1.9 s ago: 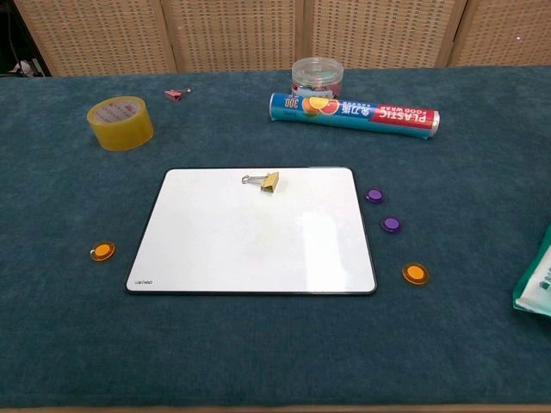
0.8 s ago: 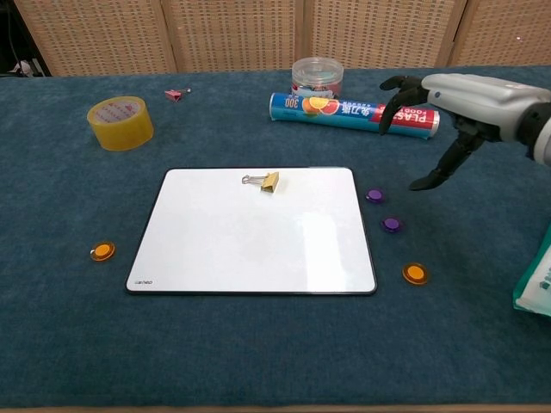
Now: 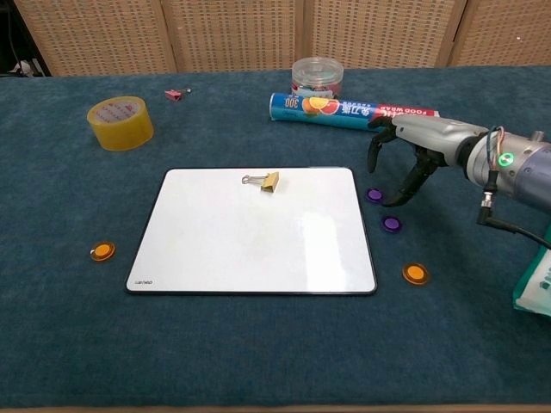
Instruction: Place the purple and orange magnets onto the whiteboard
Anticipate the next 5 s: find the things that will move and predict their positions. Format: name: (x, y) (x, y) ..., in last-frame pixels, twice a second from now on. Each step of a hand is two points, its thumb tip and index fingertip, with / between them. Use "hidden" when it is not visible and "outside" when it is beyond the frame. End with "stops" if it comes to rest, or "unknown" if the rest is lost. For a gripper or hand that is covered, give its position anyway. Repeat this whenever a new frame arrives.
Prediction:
purple round magnet: (375, 196) (375, 196) (375, 196) (375, 197) (369, 186) (312, 188) (298, 203) (293, 209) stops
right robot hand: (383, 203)/(371, 171) (383, 206)/(375, 182) (381, 206)/(376, 188) (381, 206)/(378, 190) (377, 195)/(374, 178) (319, 197)/(316, 179) (307, 204)/(295, 177) (351, 215)/(334, 190) (389, 226)/(368, 198) (396, 232)/(375, 202) (397, 237)/(381, 211)

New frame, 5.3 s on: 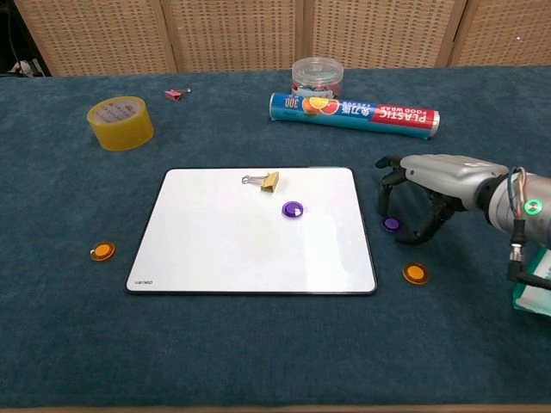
purple round magnet: (391, 225) (391, 225) (392, 224) (380, 217) (326, 212) (274, 228) (271, 235) (267, 237) stops
right robot hand: (397, 238)/(383, 215) (395, 237)/(387, 218) (394, 234)/(387, 217) (384, 227)/(376, 210) (331, 224)/(321, 205) (279, 240)/(269, 220) (275, 246)/(266, 227) (274, 237)/(249, 206) (343, 204)/(313, 163) (439, 267)/(397, 206) (432, 291)/(401, 245)

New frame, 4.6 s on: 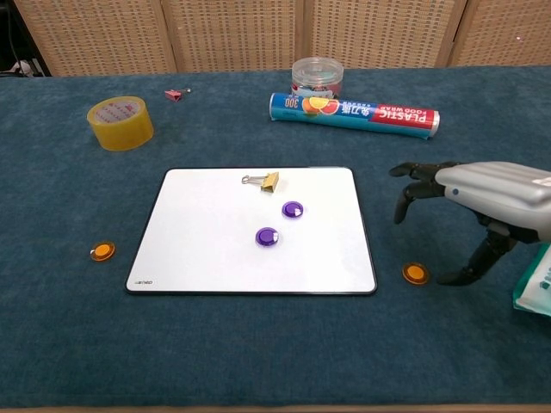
orange round magnet: (415, 274) (415, 274) (416, 273) (417, 272) (409, 265) (342, 248) (270, 253) (222, 267) (205, 269) (202, 271) (201, 271)
right robot hand: (439, 280)/(398, 222) (430, 293)/(402, 250) (426, 287)/(406, 257) (424, 284)/(410, 262) (416, 277)/(402, 255) (350, 261)/(335, 237) (277, 266)/(264, 243) (228, 280)/(217, 256) (210, 282)/(201, 259) (209, 267)/(190, 237) (274, 236)/(236, 169)

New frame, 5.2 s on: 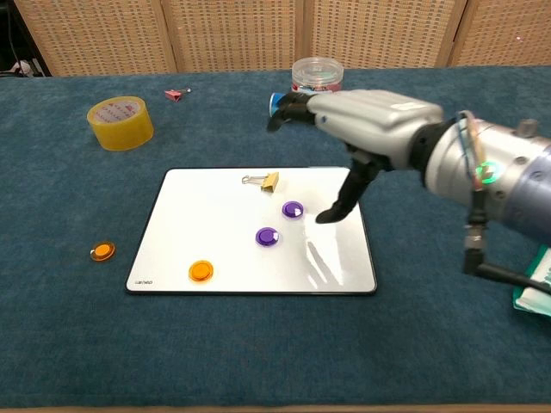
orange round magnet: (102, 251) (102, 251) (102, 251) (102, 251) (102, 251) (102, 251) (102, 251) (102, 251) (102, 252) (101, 251) (110, 237)
left robot hand: outside outside (31, 239)/(80, 176) (93, 255)/(125, 222) (88, 266)/(116, 235) (94, 264)/(121, 233) (94, 265)/(119, 233) (94, 264)/(112, 240) (98, 267)/(114, 244) (99, 263)/(114, 243) (107, 250)/(123, 231)
right robot hand: (318, 219)/(269, 130) (517, 194)/(461, 90) outside outside outside outside outside outside outside outside outside

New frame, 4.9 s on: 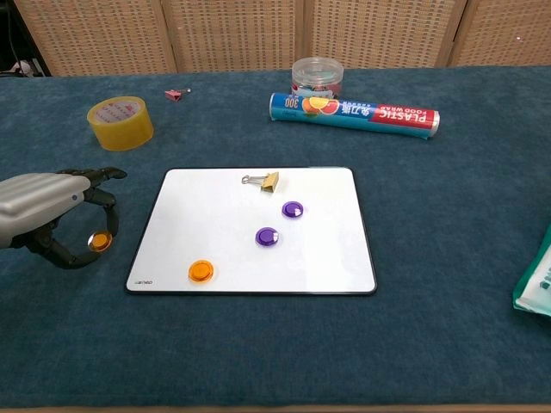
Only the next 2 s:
orange round magnet: (100, 241) (151, 222) (204, 228) (227, 237) (230, 241)
left robot hand: (97, 254)/(113, 235) (148, 235)/(164, 216) (200, 242)/(216, 223) (224, 251)/(238, 233) (226, 248)/(241, 227)

